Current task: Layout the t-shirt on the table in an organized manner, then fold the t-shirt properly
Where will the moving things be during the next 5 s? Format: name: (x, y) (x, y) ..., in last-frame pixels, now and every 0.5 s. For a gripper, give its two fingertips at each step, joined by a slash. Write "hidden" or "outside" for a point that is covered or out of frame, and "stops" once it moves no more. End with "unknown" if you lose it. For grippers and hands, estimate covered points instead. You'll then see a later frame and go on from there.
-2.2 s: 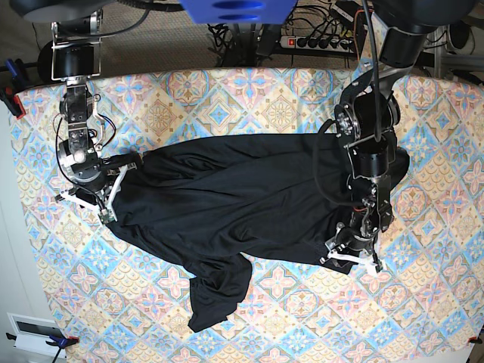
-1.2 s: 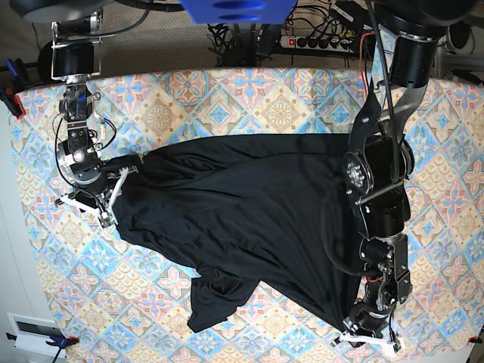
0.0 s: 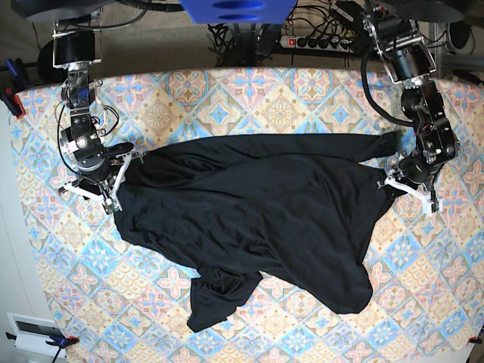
black long-sleeved t-shirt: (259, 212) (269, 213) (278, 214) (277, 214) (277, 214) (277, 214) (277, 214) (273, 213) (260, 211) (245, 209) (242, 209)
robot's left gripper: (404, 193)/(389, 198) (391, 182)/(386, 184) (437, 203)/(437, 203) (432, 192)/(432, 192) (422, 191)/(421, 191) (422, 191)/(422, 191) (422, 190)/(421, 190) (422, 190)/(421, 190) (403, 189)/(400, 190) (393, 186)/(381, 191) (406, 153)/(395, 158)
robot's right gripper: (111, 191)/(103, 194) (111, 190)/(103, 193) (130, 170)/(120, 173) (150, 168)/(139, 169) (148, 158)/(134, 157) (169, 145)/(156, 144) (167, 160)/(155, 157) (150, 179)/(149, 179) (87, 188)/(86, 188) (61, 195)/(60, 194) (53, 198)/(52, 198)

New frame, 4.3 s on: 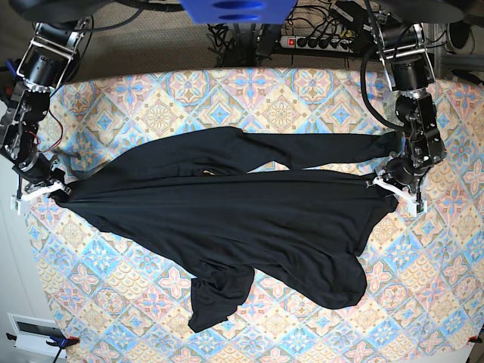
robot's left gripper: (393, 190)/(381, 193) (409, 166)/(398, 173) (401, 146)/(388, 149) (363, 141)/(362, 141) (364, 134)/(363, 134) (371, 127)/(370, 127) (449, 141)/(449, 141) (395, 122)/(394, 122) (400, 140)/(386, 136) (368, 135)/(356, 122) (365, 137)/(353, 124)
robot's right gripper: (67, 195)/(67, 194) (55, 194)/(54, 194) (53, 198)/(52, 197) (53, 198)/(53, 197) (52, 198)/(51, 197) (54, 198)/(53, 198) (54, 198)/(53, 198) (65, 196)/(64, 195) stops

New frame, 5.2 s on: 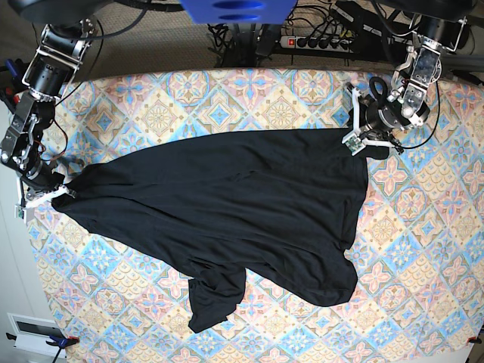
black long-sleeved t-shirt: (239, 206) (238, 206) (239, 203) (241, 212) (241, 208) (236, 202) (222, 195) stops
robot's left gripper: (359, 133)/(353, 126) (339, 126)/(338, 125) (320, 106)/(319, 105) (399, 134)/(399, 134) (397, 129)/(385, 124) (399, 164)/(383, 157) (343, 169)/(326, 160) (370, 161)/(369, 161) (402, 131)/(402, 131) (385, 162)/(373, 158) (359, 168)/(345, 167)
robot's right gripper: (63, 196)/(62, 196) (63, 196)/(62, 196) (63, 197)/(62, 196) (63, 197)/(62, 196) (69, 195)/(68, 194) (59, 176)/(58, 175) (47, 167)/(45, 167) (47, 168)/(46, 167) (48, 167)/(47, 166) (60, 168)/(59, 168) (62, 169)/(61, 168)

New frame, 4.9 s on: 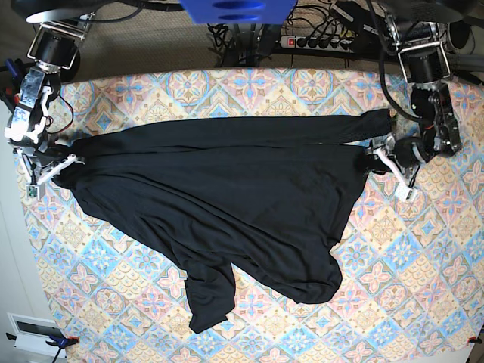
black long-sleeved t-shirt: (225, 194) (225, 193) (243, 185) (253, 178) (252, 179) (249, 180) (239, 179) (239, 179) (239, 179) (239, 180) (242, 184)
robot's left gripper: (366, 166)/(352, 164) (367, 159)/(367, 159) (416, 133)/(415, 133) (426, 128)/(425, 128) (450, 178)/(433, 176) (413, 232)/(396, 231) (418, 236)/(402, 236) (360, 252)/(344, 255) (371, 255)/(356, 263) (368, 241)/(352, 246) (358, 275)/(358, 275)
robot's right gripper: (62, 169)/(61, 168) (62, 168)/(61, 168) (66, 163)/(65, 162) (70, 145)/(69, 145) (69, 146)/(64, 146) (68, 146)/(63, 146) (57, 142)/(51, 141) stops

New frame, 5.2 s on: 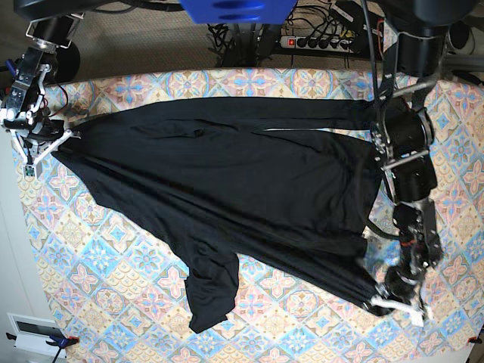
black long-sleeved t-shirt: (243, 186) (242, 187) (240, 188) (241, 188) (242, 188) (243, 189) (246, 188) (261, 183) (284, 176) (296, 171) (297, 171)
robot's left gripper: (378, 312)/(378, 312) (396, 352)/(395, 353) (399, 305)/(381, 313) (393, 195)/(375, 195) (377, 192)/(371, 193) (380, 213)/(377, 213) (394, 198)/(393, 198) (430, 164)/(429, 164) (468, 145)/(467, 145) (475, 133)/(474, 133) (474, 132)/(473, 132)
robot's right gripper: (58, 142)/(53, 141) (57, 152)/(52, 152) (58, 152)/(52, 152) (68, 156)/(63, 156) (74, 155)/(68, 155) (73, 156)/(68, 155) (73, 155)/(68, 155) (75, 148)/(69, 148) (82, 148)/(76, 149) (132, 198)/(121, 201) (157, 177)/(138, 185)

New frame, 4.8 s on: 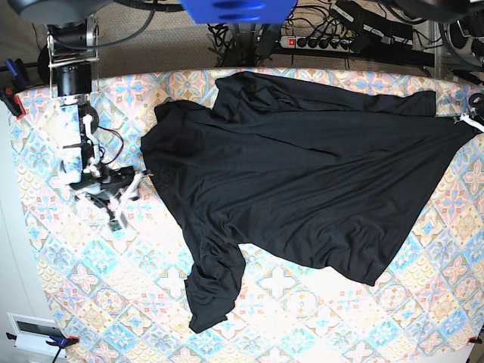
black long-sleeved t-shirt: (297, 171) (298, 171) (296, 171) (289, 172) (285, 172) (285, 173) (285, 173) (285, 173) (285, 173) (272, 186) (262, 194)
robot's left gripper: (475, 132)/(474, 133) (474, 132)/(473, 133) (470, 136)/(469, 136) (457, 118)/(456, 119) (450, 121)/(449, 121) (480, 135)/(469, 143) outside/(482, 161) outside outside (478, 198)/(471, 208) (435, 245)/(420, 251)
robot's right gripper: (134, 191)/(122, 194) (161, 174)/(141, 182) (144, 189)/(143, 189) (115, 231)/(114, 231) (108, 272)/(101, 274) (138, 254)/(126, 257) (151, 235)/(130, 240) (150, 225)/(131, 228) (152, 216)/(145, 217) (135, 239)/(134, 239) (104, 260)/(102, 260)

